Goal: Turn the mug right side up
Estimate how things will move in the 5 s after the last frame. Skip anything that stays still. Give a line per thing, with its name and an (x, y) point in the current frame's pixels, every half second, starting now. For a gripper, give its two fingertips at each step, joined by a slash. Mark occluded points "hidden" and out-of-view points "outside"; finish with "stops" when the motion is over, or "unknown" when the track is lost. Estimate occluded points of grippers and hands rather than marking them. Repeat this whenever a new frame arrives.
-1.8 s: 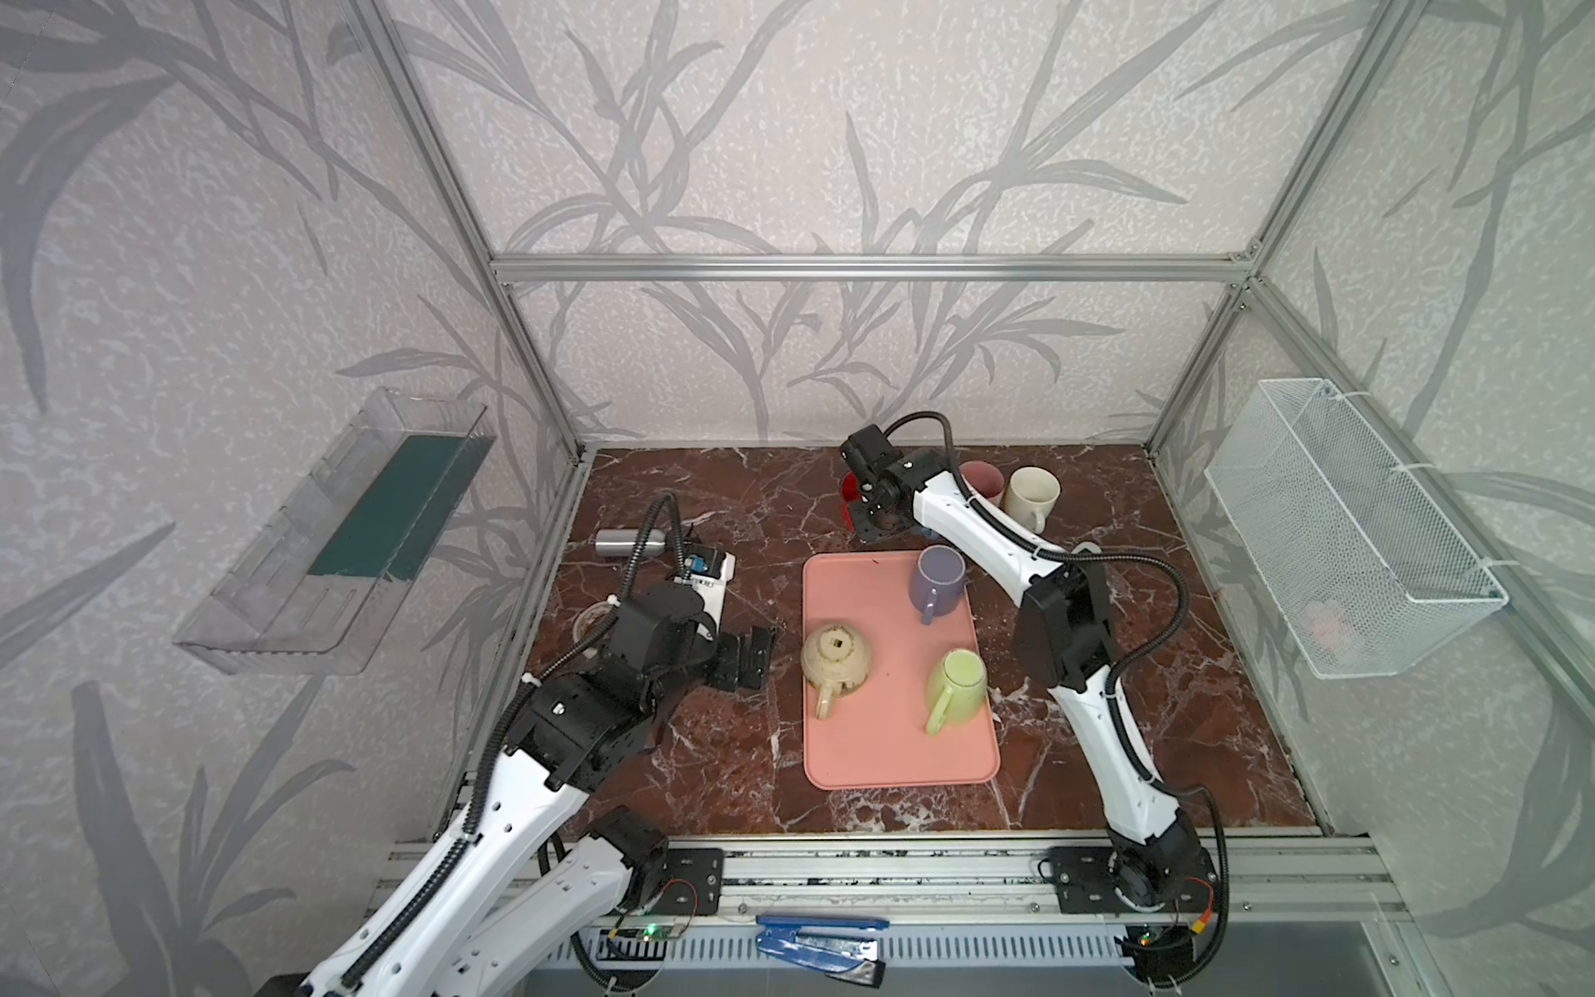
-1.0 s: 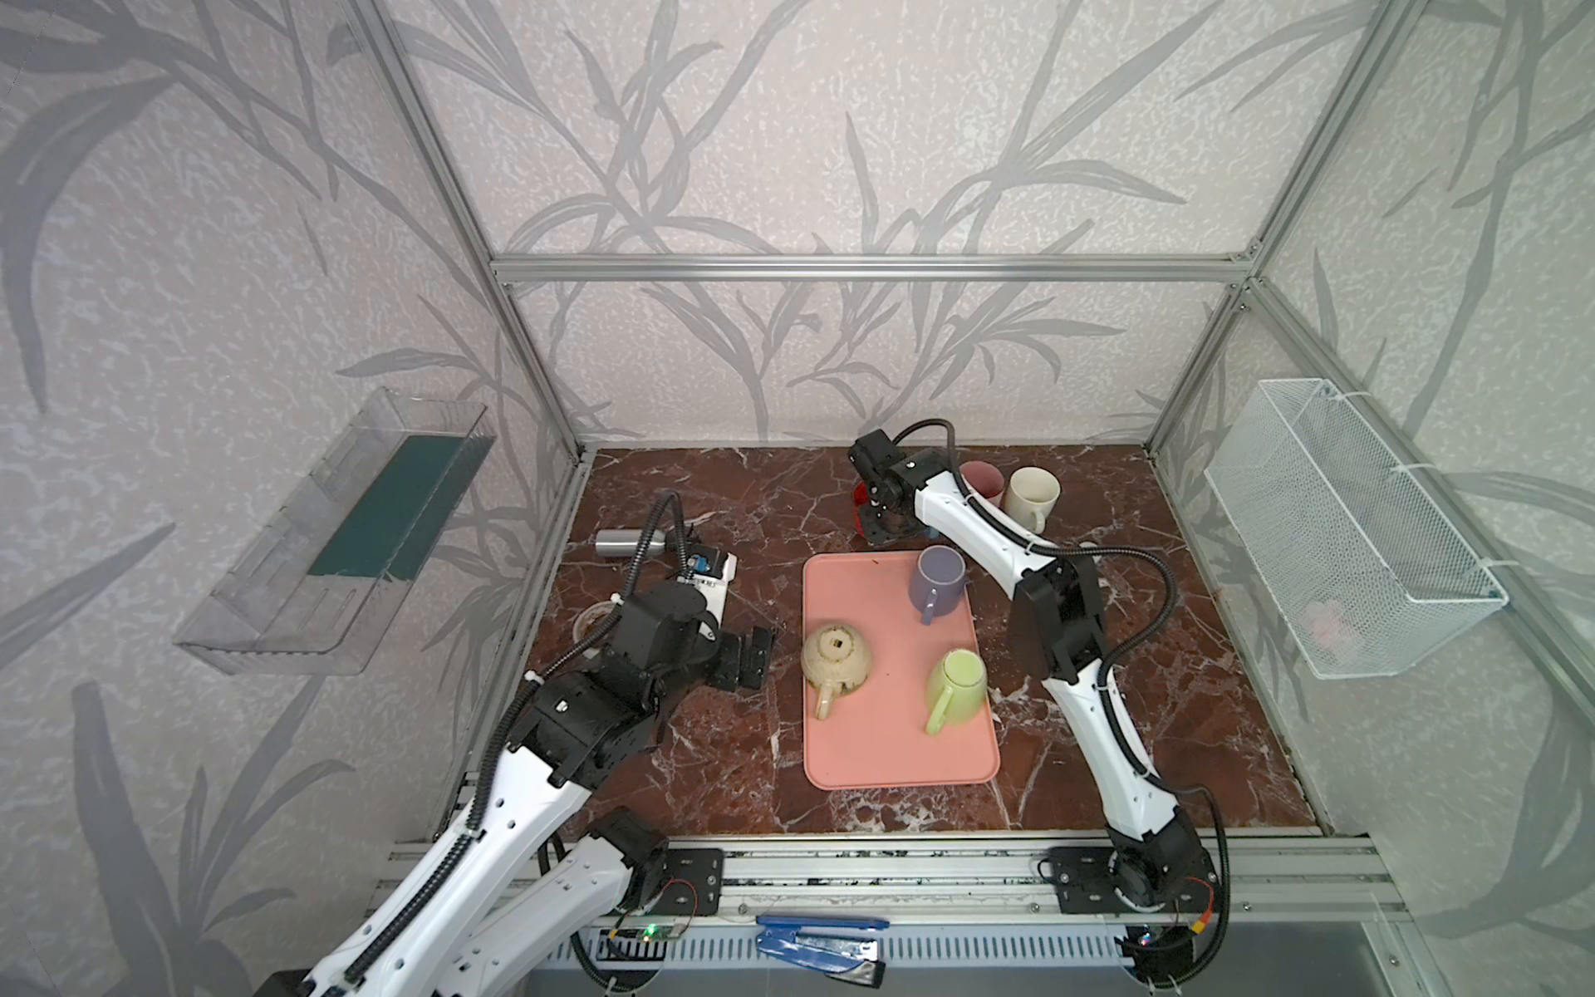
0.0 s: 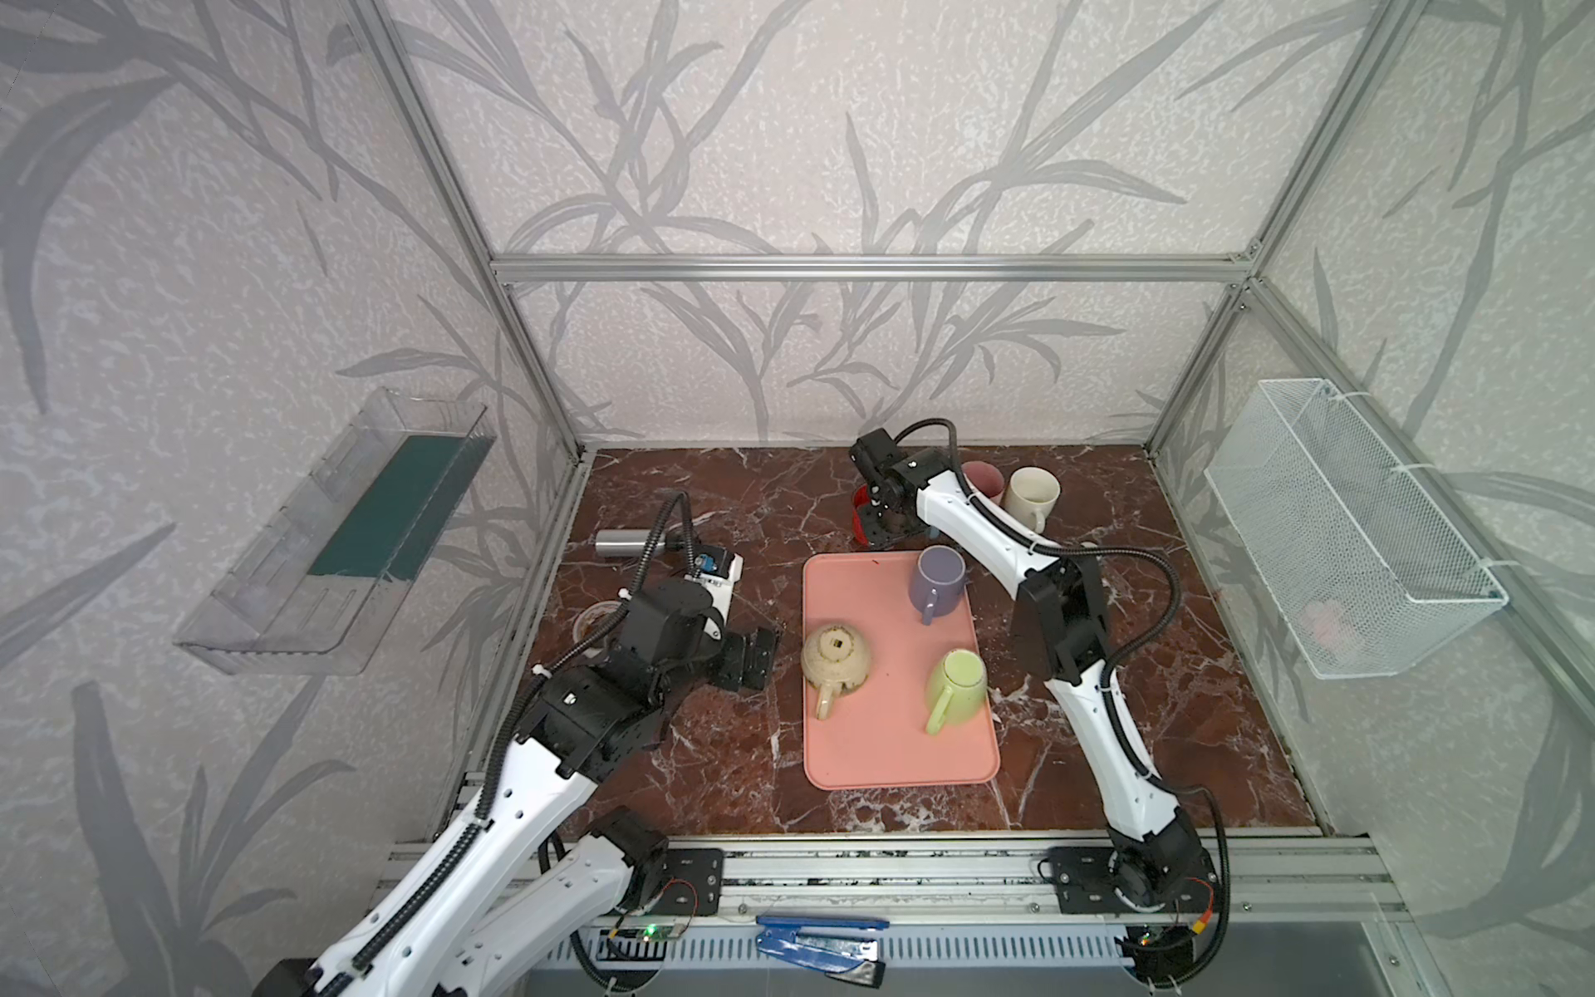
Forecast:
purple mug: (937, 581) (937, 581) (937, 581) (937, 581) (937, 581) (937, 581) (937, 581) (937, 581) (932, 581) (917, 577) (908, 565)
robot's left gripper: (712, 615)/(780, 633) (731, 603)/(793, 621) (741, 604)/(808, 621) (726, 644)/(793, 655) (718, 640)/(785, 650) (717, 640)/(783, 651) (717, 641)/(784, 652) (718, 641)/(784, 653) (717, 640)/(783, 652) (713, 637)/(780, 648) (768, 653)/(816, 656)
robot's right gripper: (877, 534)/(900, 527) (900, 523)/(927, 516) (924, 575)/(954, 570) (925, 590)/(954, 593) (927, 597)/(953, 603) (935, 595)/(952, 598) (931, 595)/(947, 596) (934, 597)/(944, 598) (931, 598)/(941, 598) (921, 603)/(930, 602) (914, 595)/(921, 595)

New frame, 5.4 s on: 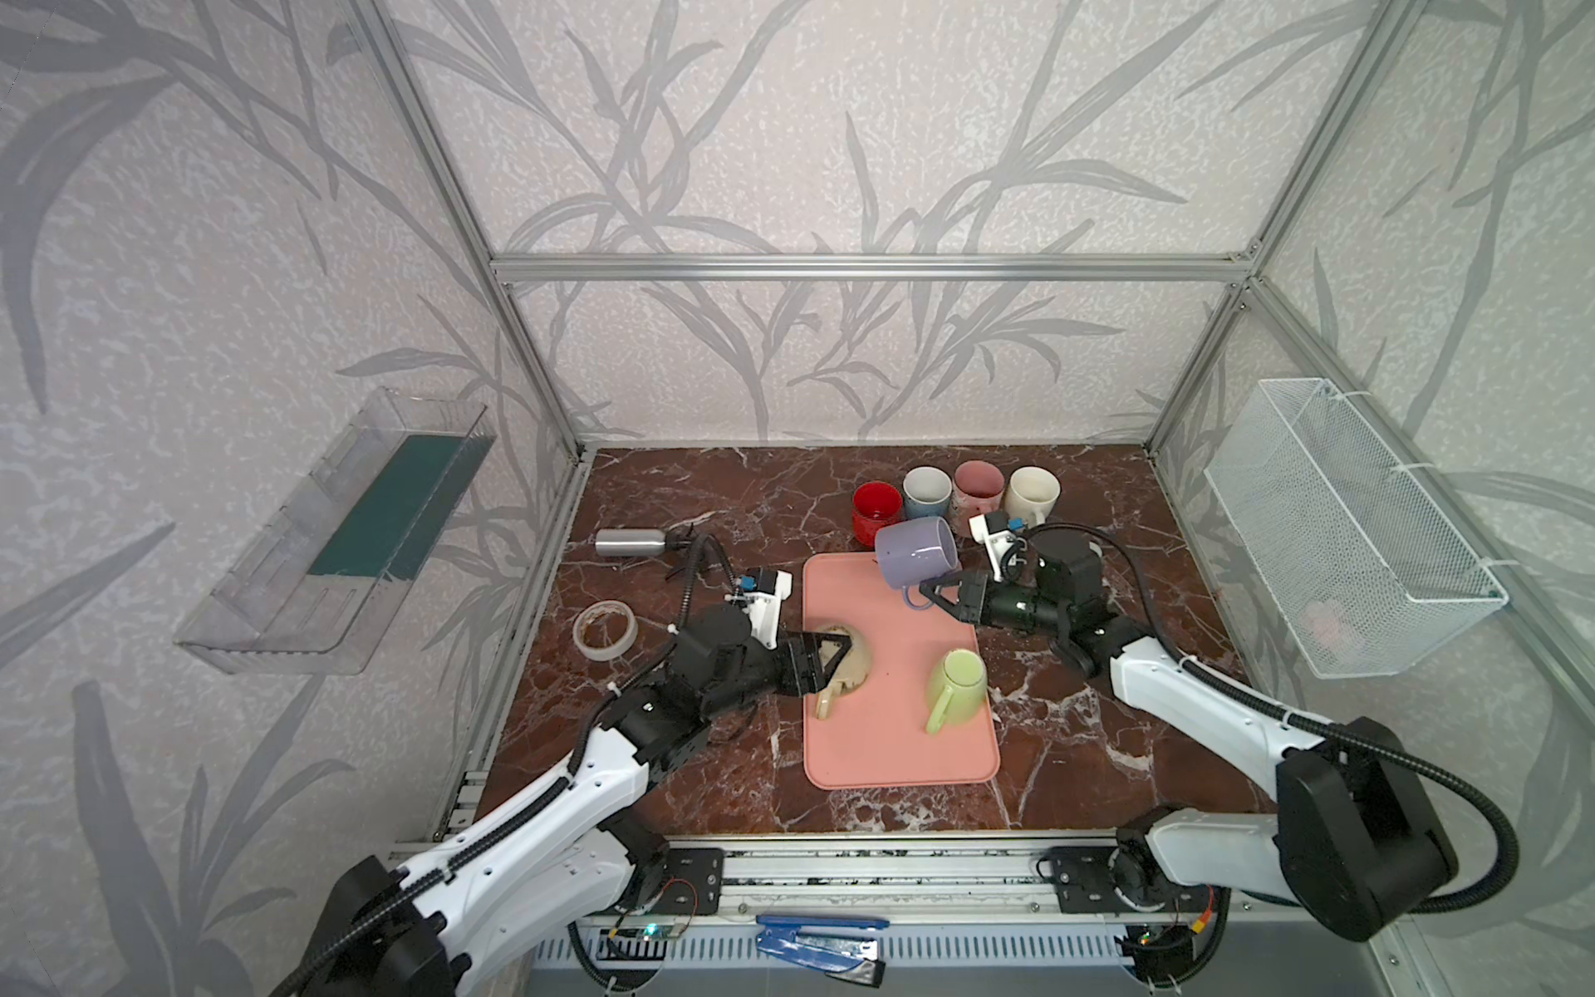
purple mug: (915, 553) (910, 541) (905, 528) (903, 530) (902, 531) (906, 532) (897, 540) (871, 547) (823, 538) (799, 532) (791, 525)
robot's left gripper: (814, 641)/(849, 643) (851, 622)/(874, 625) (879, 599)/(894, 601) (895, 578)/(903, 580) (902, 576)/(905, 577) (902, 575)/(904, 575) (894, 585)/(896, 585) (871, 589)/(873, 588) (825, 580)/(829, 579) (784, 570)/(790, 570) (781, 561)/(787, 561)
robot's right gripper: (920, 587)/(925, 588) (914, 566)/(915, 567) (911, 565)/(912, 566) (908, 569)/(908, 570) (908, 570)/(907, 571) (909, 571)/(908, 572) (908, 577)/(906, 578) (911, 585)/(911, 583) (933, 597)/(946, 594) (947, 603)/(966, 602) (953, 614)/(972, 615)

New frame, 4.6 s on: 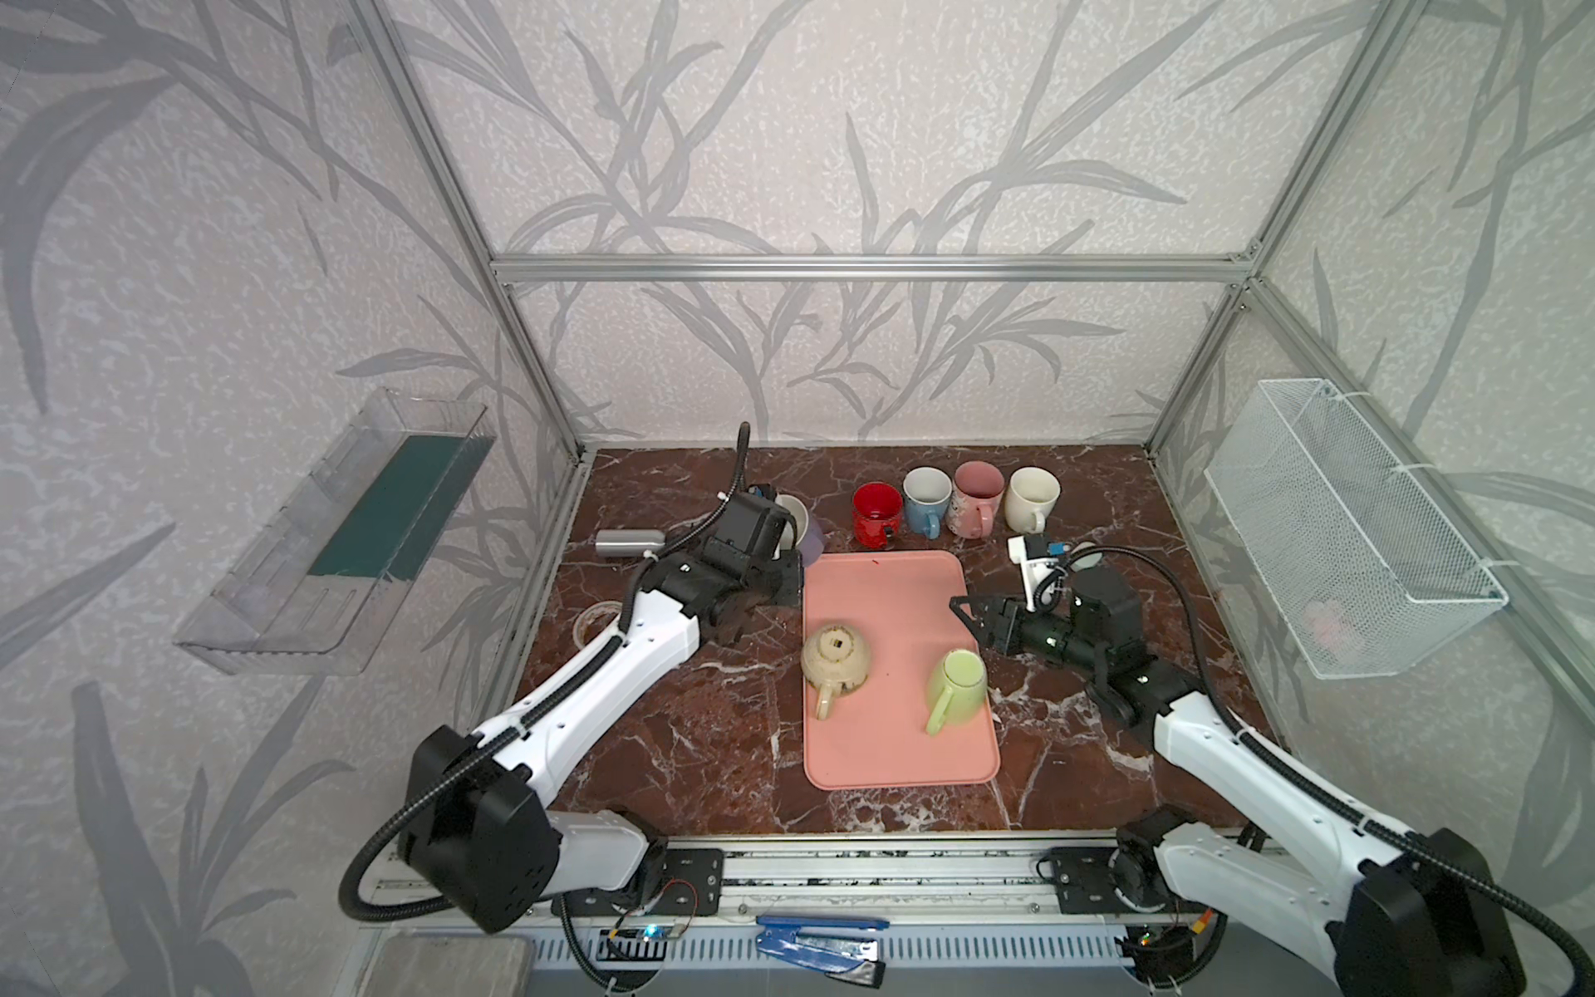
robot's left gripper: (782, 570)/(787, 570) (782, 555)/(788, 556) (799, 532)/(804, 532) (806, 539)/(811, 540) (813, 540)/(818, 540) (815, 541)/(819, 542) (819, 543)/(827, 544) (812, 540)/(832, 542) (805, 514)/(842, 518) (763, 534)/(829, 540) (736, 569)/(805, 577)
robot's right gripper: (950, 603)/(969, 602) (954, 612)/(973, 613) (956, 611)/(974, 612) (956, 610)/(975, 612) (954, 611)/(972, 614) (953, 610)/(972, 612) (953, 610)/(972, 612) (955, 611)/(974, 613) (951, 626)/(976, 623) (957, 678)/(997, 670) (946, 694)/(987, 694)

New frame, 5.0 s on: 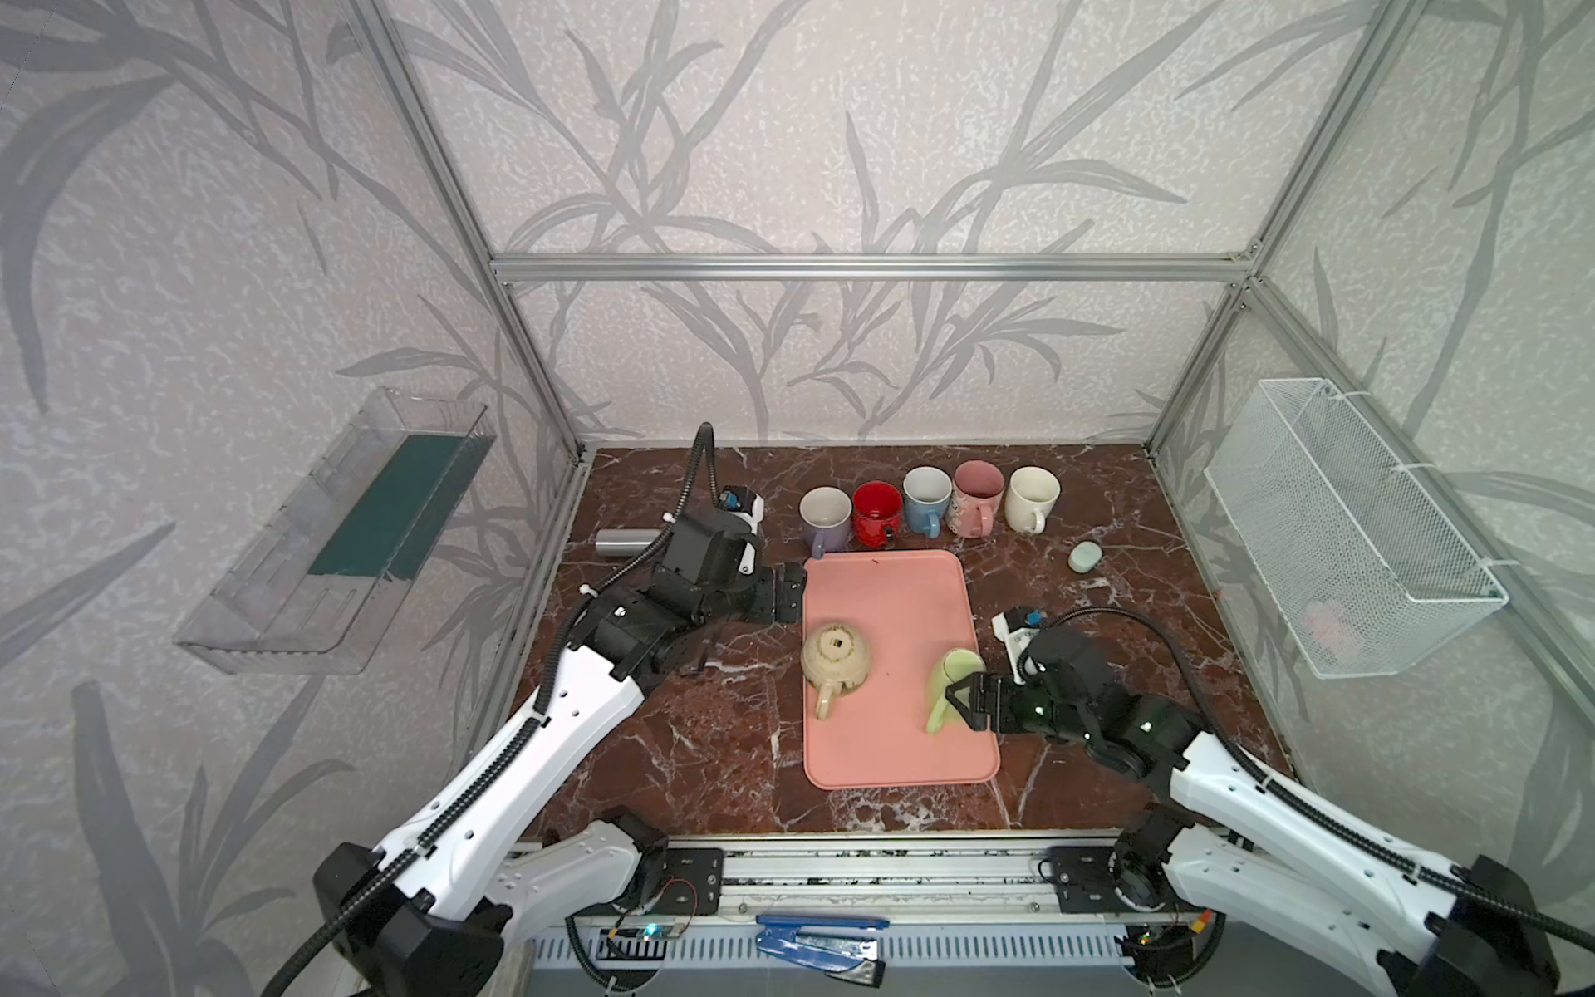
light green mug: (954, 685) (942, 678) (932, 670) (932, 670) (934, 670) (940, 668) (940, 668) (940, 668) (935, 668) (925, 658) (923, 632)
robot's right gripper: (946, 694)/(987, 694) (928, 685)/(970, 685) (914, 670)/(959, 663) (919, 672)/(965, 654) (930, 689)/(971, 670) (951, 689)/(971, 679) (947, 692)/(970, 681) (946, 695)/(963, 687) (947, 693)/(955, 688) (941, 686)/(950, 681) (936, 668)/(943, 664)

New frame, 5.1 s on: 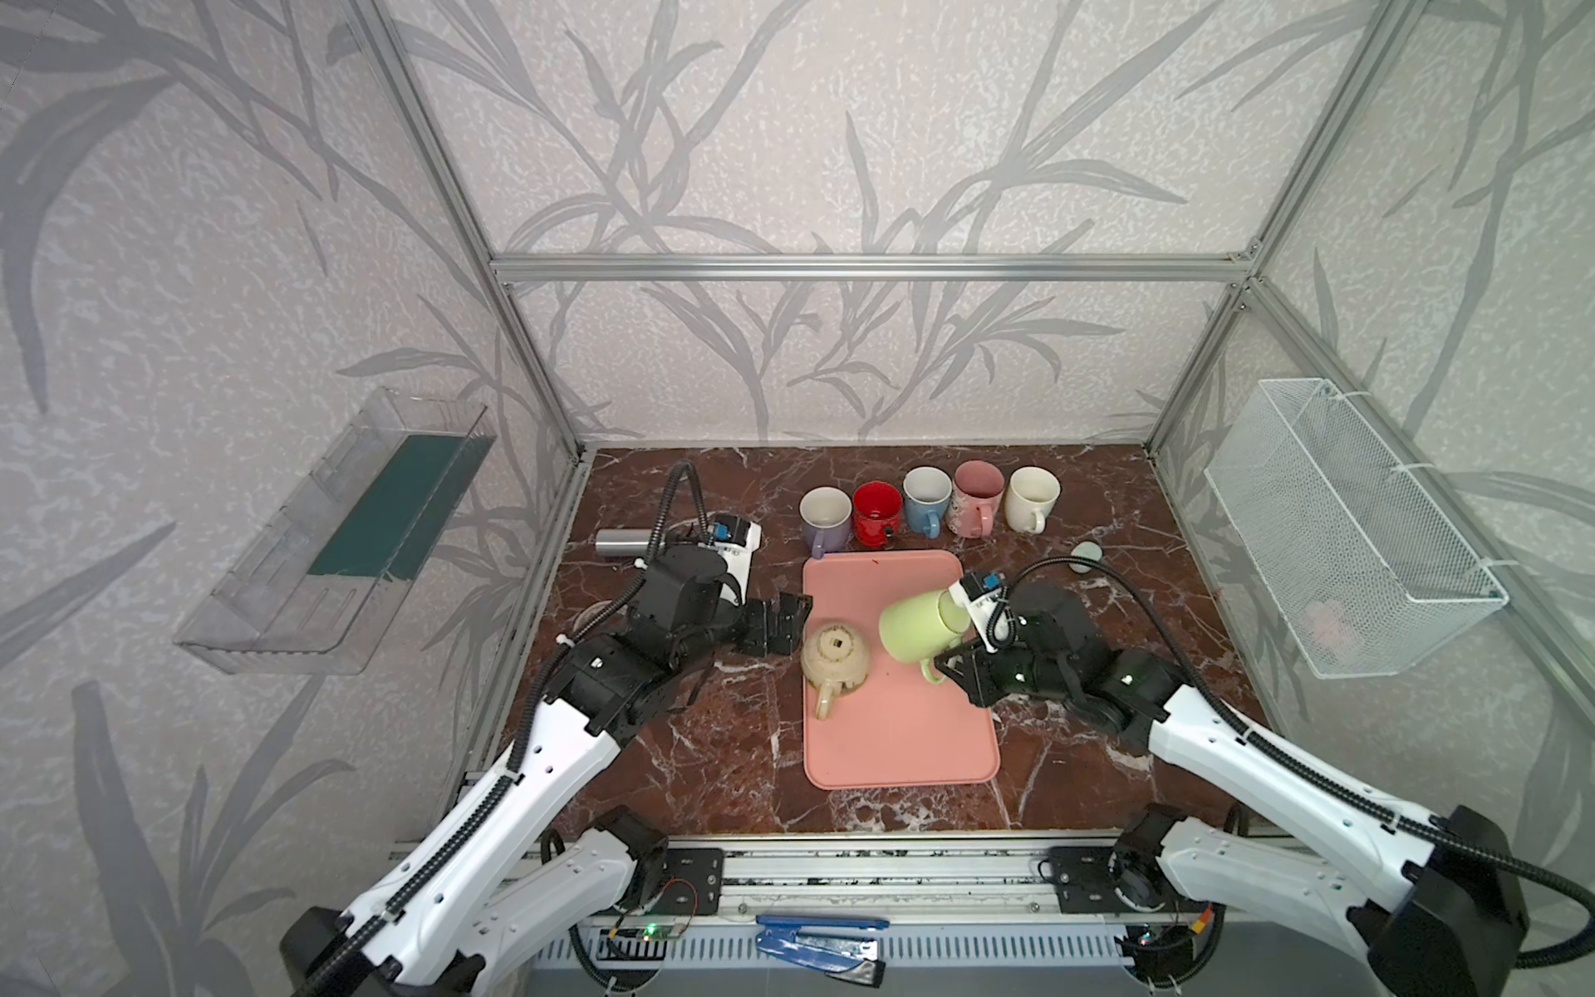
light green mug: (922, 626) (928, 600) (928, 569) (923, 563) (918, 554) (915, 556) (911, 560) (886, 579) (842, 593) (803, 588) (763, 568)
robot's left gripper: (748, 591)/(812, 603) (816, 620)/(848, 624) (870, 590)/(882, 592) (889, 601)/(897, 603) (903, 605)/(908, 606) (910, 602)/(912, 603) (909, 603)/(910, 604) (880, 619)/(882, 620) (838, 636)/(842, 636) (804, 628)/(809, 629) (749, 604)/(756, 604)
robot's right gripper: (935, 662)/(943, 659) (932, 635)/(935, 634) (929, 605)/(931, 604) (927, 596)/(928, 595) (923, 590)/(923, 589) (915, 599)/(914, 597) (915, 601)/(914, 598) (912, 613)/(912, 604) (903, 624)/(911, 617) (896, 641)/(911, 631) (894, 650)/(912, 640)

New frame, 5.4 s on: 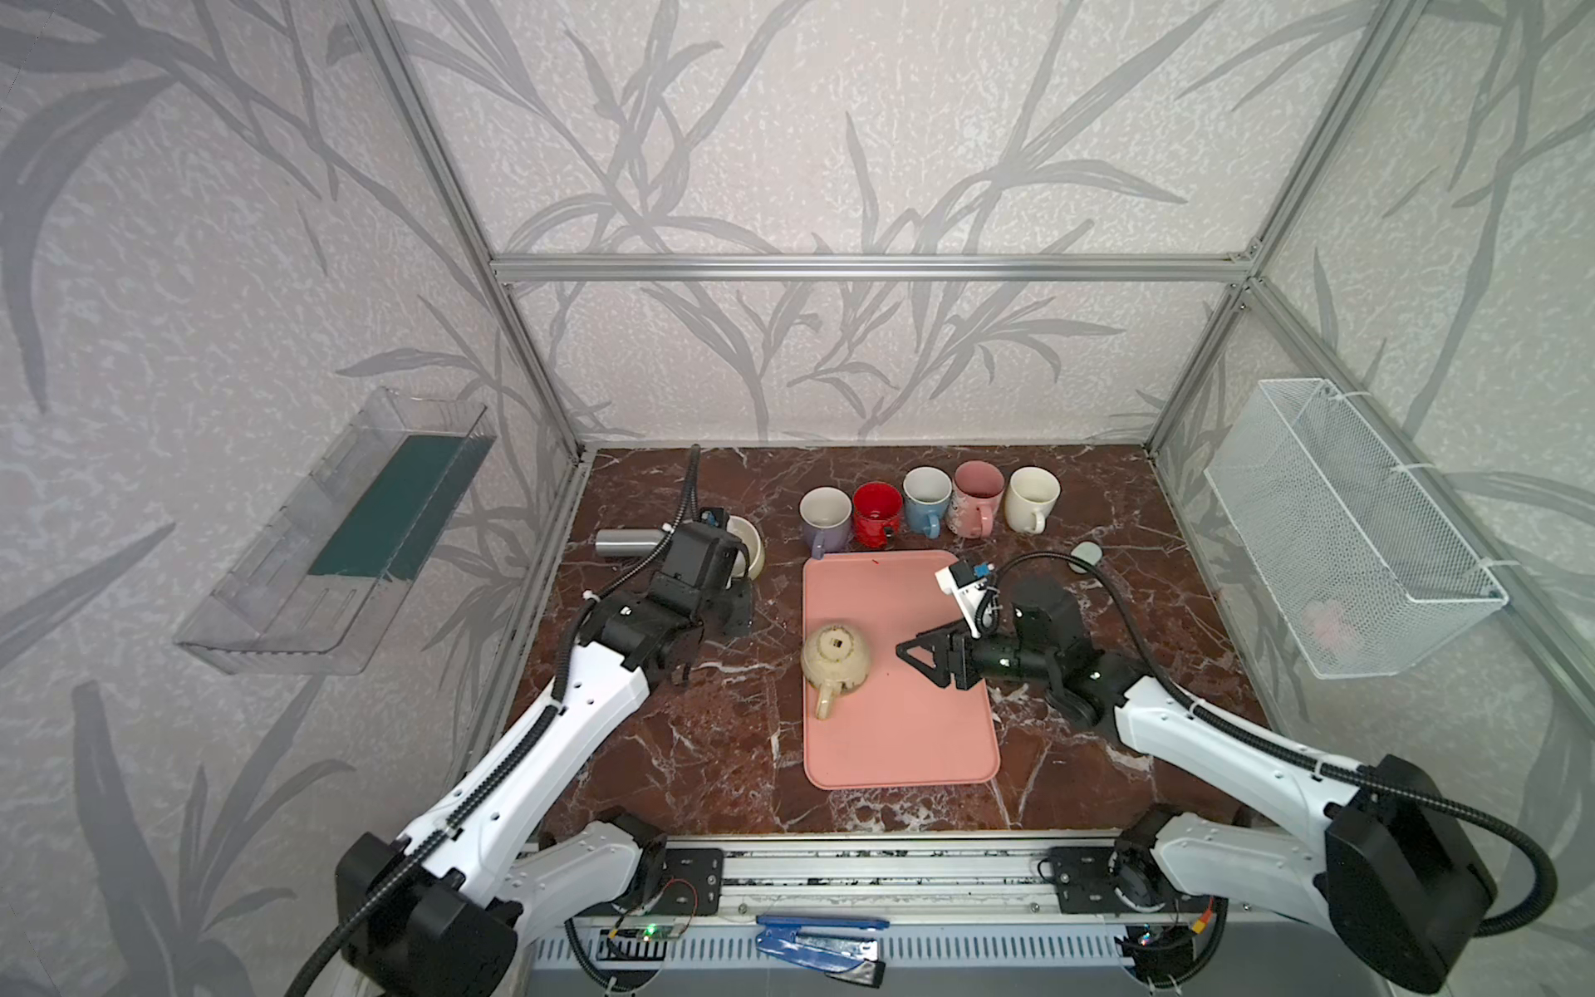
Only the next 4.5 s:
light green mug: (733, 548) (742, 530) (758, 517) (768, 517) stops
robot's left gripper: (728, 594)/(735, 594) (738, 573)/(744, 573) (755, 548)/(761, 548) (764, 543)/(769, 543) (772, 543)/(777, 543) (768, 539)/(785, 539) (758, 520)/(790, 520) (732, 517)/(773, 516) (752, 634)/(789, 638) (786, 688)/(788, 688)
robot's right gripper: (897, 651)/(916, 641) (908, 650)/(928, 641) (908, 647)/(929, 639) (906, 646)/(927, 639) (905, 649)/(926, 642) (905, 649)/(926, 642) (909, 656)/(932, 647) (933, 667)/(960, 653) (941, 717)/(972, 698) (948, 707)/(978, 694)

